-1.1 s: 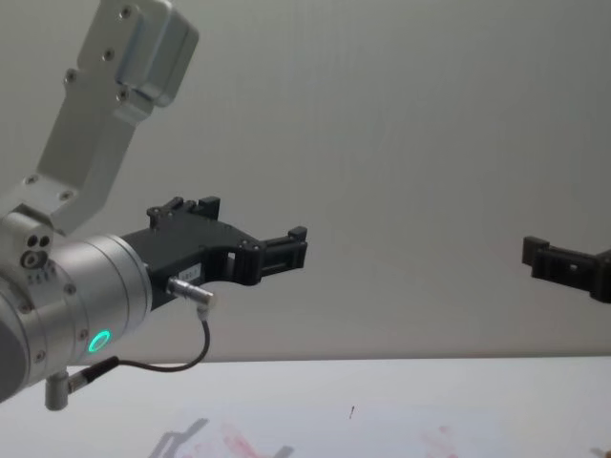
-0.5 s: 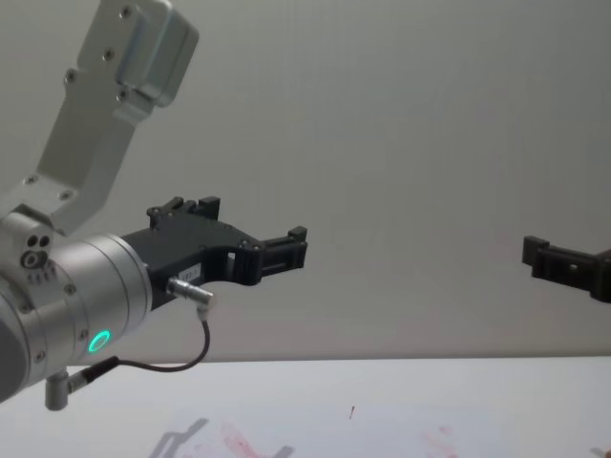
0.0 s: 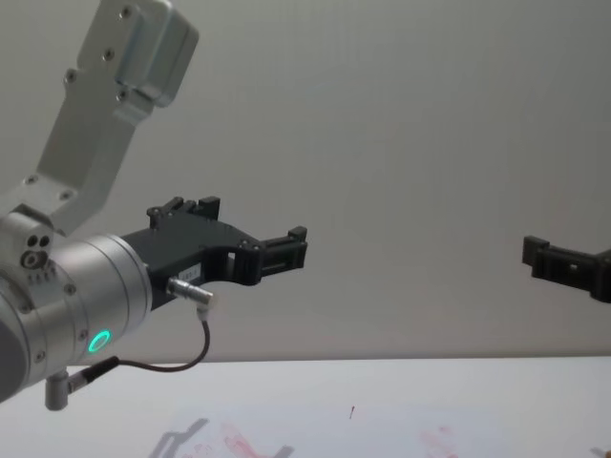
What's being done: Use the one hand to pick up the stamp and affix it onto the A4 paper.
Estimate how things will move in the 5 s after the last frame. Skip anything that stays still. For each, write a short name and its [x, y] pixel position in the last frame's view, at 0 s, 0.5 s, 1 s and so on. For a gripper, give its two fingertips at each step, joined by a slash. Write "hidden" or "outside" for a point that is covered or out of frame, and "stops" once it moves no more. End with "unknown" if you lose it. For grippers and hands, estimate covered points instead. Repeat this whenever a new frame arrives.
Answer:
wooden stamp: [609, 455] [609, 455] [609, 455] [609, 455] [609, 455] [609, 455] [609, 455] [609, 453] [608, 440] [590, 419] [504, 360]
right gripper: [530, 250]/[609, 225] [583, 267]/[609, 243] outside outside outside outside outside outside outside [578, 411]/[595, 400] [484, 347]/[514, 336]

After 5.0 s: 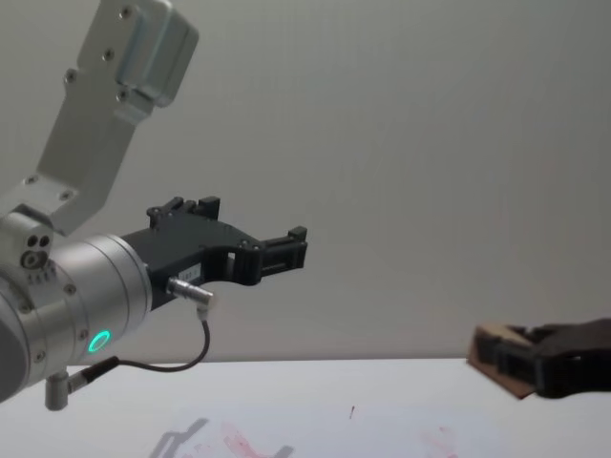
wooden stamp: [504, 360] [456, 448] hidden hidden [490, 370] [578, 395] [609, 427] [606, 445] [602, 451] stops
right gripper: [484, 347]/[514, 336] [435, 443]/[464, 429] [426, 456]/[454, 456] [425, 438]/[453, 436] [470, 358]/[499, 348] outside outside outside [585, 456]/[609, 446] [571, 456]/[609, 448] outside

